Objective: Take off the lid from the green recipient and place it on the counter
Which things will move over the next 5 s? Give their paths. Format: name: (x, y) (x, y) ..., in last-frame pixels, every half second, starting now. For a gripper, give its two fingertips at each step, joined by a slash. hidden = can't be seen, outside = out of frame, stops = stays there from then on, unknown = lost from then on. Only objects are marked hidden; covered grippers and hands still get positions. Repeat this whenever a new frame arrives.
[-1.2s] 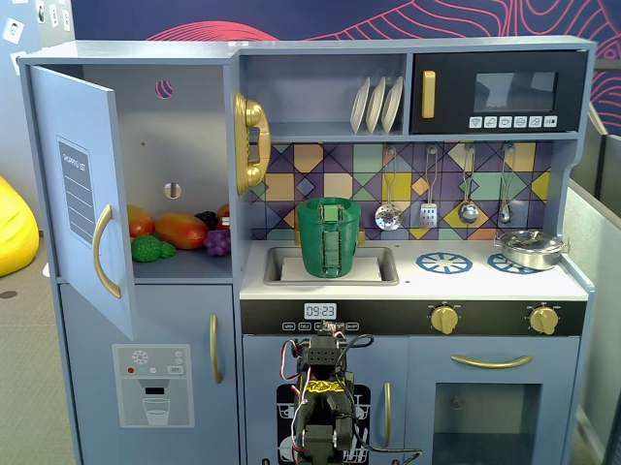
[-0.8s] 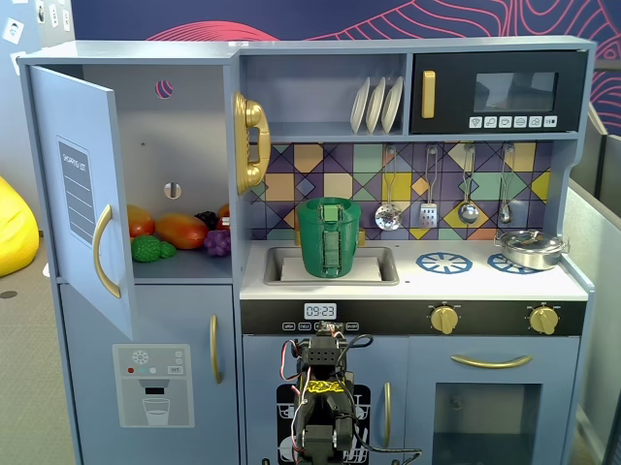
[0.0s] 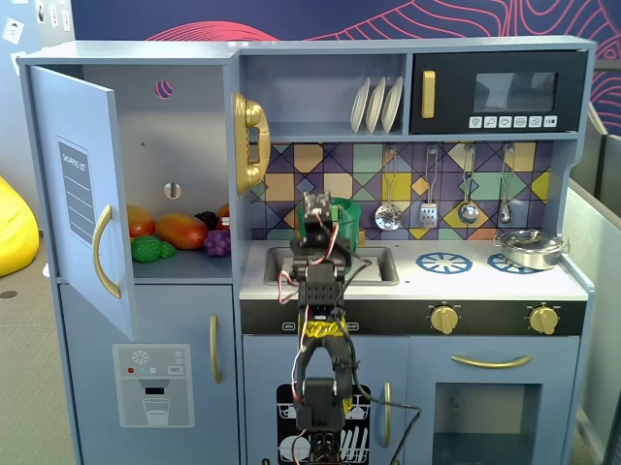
green round lid: (329, 209) (329, 209) (329, 209) (329, 209) (329, 209) (341, 198) (385, 200) (448, 250) (446, 264) stops
black robot gripper: (335, 229)/(315, 230) (339, 214)/(319, 215) (343, 203)/(323, 204) (341, 207)/(324, 207) (339, 210)/(325, 210) (347, 201)/(334, 201) (384, 205)/(372, 204) (442, 251)/(432, 251) (444, 264)/(430, 264) (418, 257)/(401, 257) (364, 271)/(351, 270)

